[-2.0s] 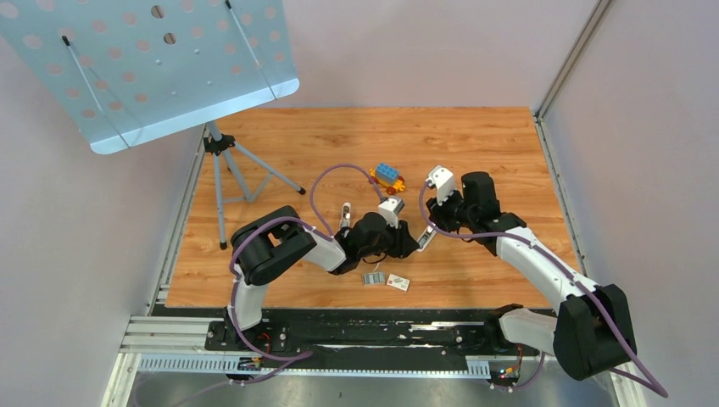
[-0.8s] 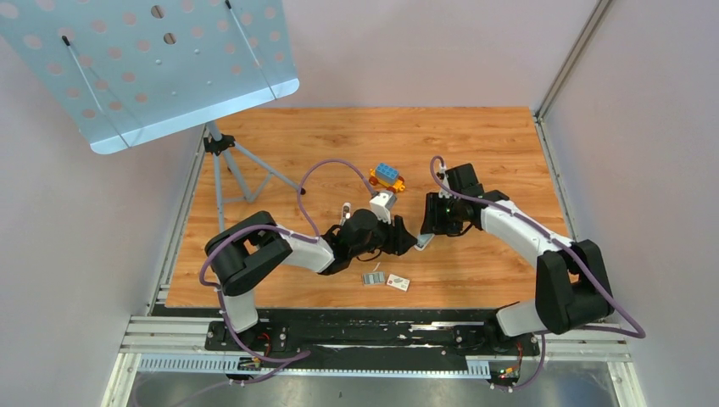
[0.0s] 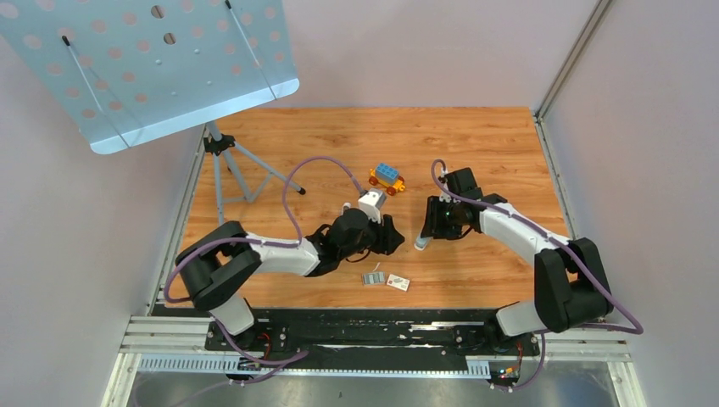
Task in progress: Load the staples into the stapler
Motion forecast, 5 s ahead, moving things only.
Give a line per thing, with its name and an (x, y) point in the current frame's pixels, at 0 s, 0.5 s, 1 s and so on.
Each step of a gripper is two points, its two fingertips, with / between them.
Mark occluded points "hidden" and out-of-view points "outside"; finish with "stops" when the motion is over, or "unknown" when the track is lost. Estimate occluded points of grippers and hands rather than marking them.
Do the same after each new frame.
robot's left gripper: (392, 232)/(404, 237) (360, 242)/(374, 246) (351, 265)/(361, 267) (355, 269)/(363, 270) stops
robot's right gripper: (422, 235)/(433, 237) (414, 240)/(428, 240) (392, 264)/(403, 261) (379, 270)/(389, 268) (376, 270)/(390, 266) (376, 271)/(392, 267) (376, 273)/(391, 269) (378, 272)/(392, 268) (378, 273)/(392, 268) (381, 271)/(393, 266) (386, 266)/(396, 262)

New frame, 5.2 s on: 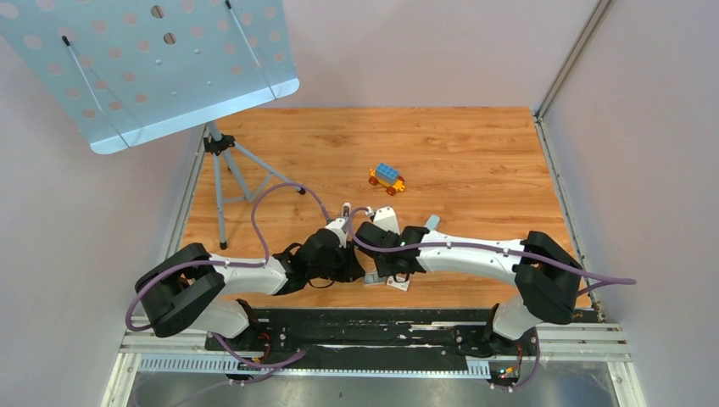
silver staple strip: (376, 278) hidden hidden hidden hidden hidden hidden hidden hidden (359, 243) (357, 242)
robot's left gripper: (359, 270)/(364, 271) (359, 270)/(364, 271) (359, 271)/(364, 272) (359, 271)/(364, 272) (352, 266)/(361, 267) (342, 264)/(351, 265) (340, 265)/(350, 266) (336, 264)/(346, 265) (340, 247)/(355, 254) (352, 244)/(361, 256) (360, 246)/(362, 253)
robot's right gripper: (384, 267)/(394, 264) (382, 274)/(390, 271) (385, 273)/(387, 273) (385, 273)/(387, 272) (381, 273)/(383, 272) (377, 273)/(380, 272) (378, 275)/(379, 274) (378, 274)/(378, 274) (369, 255)/(369, 255) (362, 243)/(362, 243) (355, 241)/(355, 241)

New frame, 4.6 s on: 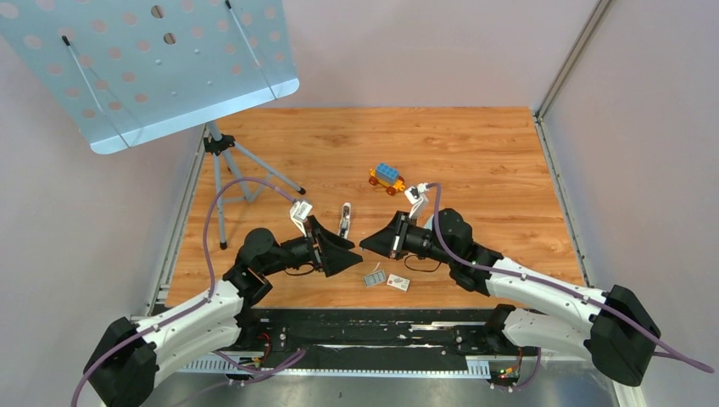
robot's left gripper: (354, 245)/(362, 256) (360, 246)/(361, 252) (363, 245)/(362, 247) (363, 245)/(362, 246) (363, 245)/(363, 246) (356, 245)/(358, 245) (319, 266)/(322, 266) (309, 267)/(313, 268) (303, 264)/(313, 266) (310, 258)/(318, 259) (310, 259)/(317, 260)
robot's right gripper: (360, 242)/(360, 242) (355, 241)/(355, 241) (359, 238)/(359, 238) (359, 237)/(359, 237) (359, 238)/(359, 238) (371, 238)/(382, 238) (385, 236)/(405, 237) (396, 237)/(419, 238) (398, 238)/(421, 239) stops

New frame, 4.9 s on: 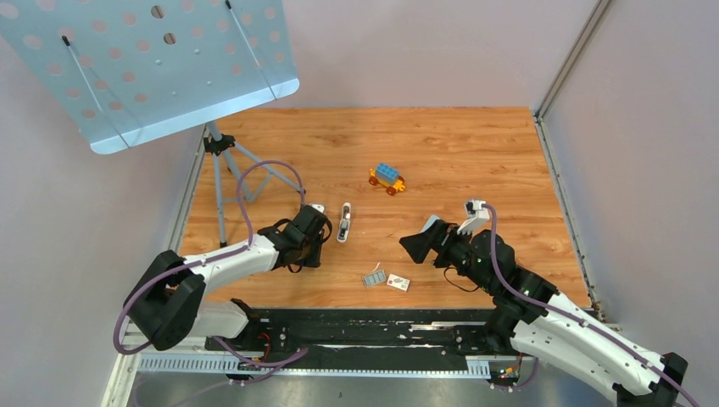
robot's left gripper: (310, 259)/(317, 260) (311, 261)/(314, 262) (324, 237)/(327, 238) (341, 225)/(344, 225) stops

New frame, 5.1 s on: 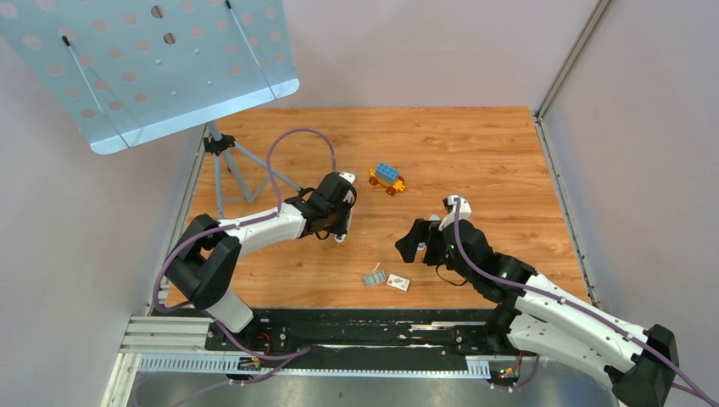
robot's left gripper: (342, 225)/(345, 226) (340, 227)/(344, 228) (339, 229)/(343, 230) (338, 230)/(344, 231) (329, 214)/(341, 216) (328, 227)/(337, 226) (331, 225)/(339, 224) stops
robot's right gripper: (397, 242)/(426, 241) (397, 242)/(426, 241) (397, 242)/(426, 241) (397, 242)/(426, 241) (395, 241)/(423, 240) (369, 211)/(389, 208) (348, 194)/(358, 193) (344, 200)/(353, 198) (344, 203)/(349, 202) stops

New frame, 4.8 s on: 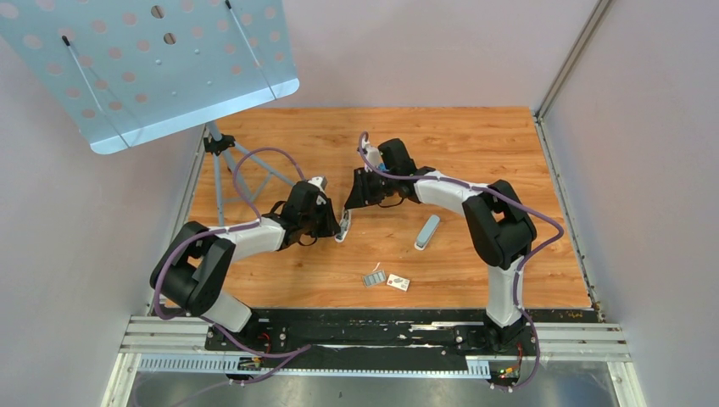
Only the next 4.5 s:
robot's left gripper: (333, 228)/(339, 228) (334, 227)/(340, 227) (333, 227)/(339, 227) (322, 228)/(332, 227) (323, 227)/(335, 225) (324, 228)/(335, 226) (327, 229)/(334, 228) (318, 212)/(332, 210) (295, 190)/(323, 197) (288, 210)/(314, 216)
robot's right gripper: (345, 207)/(349, 206) (343, 211)/(346, 210) (342, 221)/(347, 220) (346, 221)/(352, 220) (339, 222)/(346, 221) (337, 230)/(343, 230) (338, 232)/(343, 231) (337, 223)/(356, 219) (390, 209)/(422, 200) (423, 224)/(455, 215)

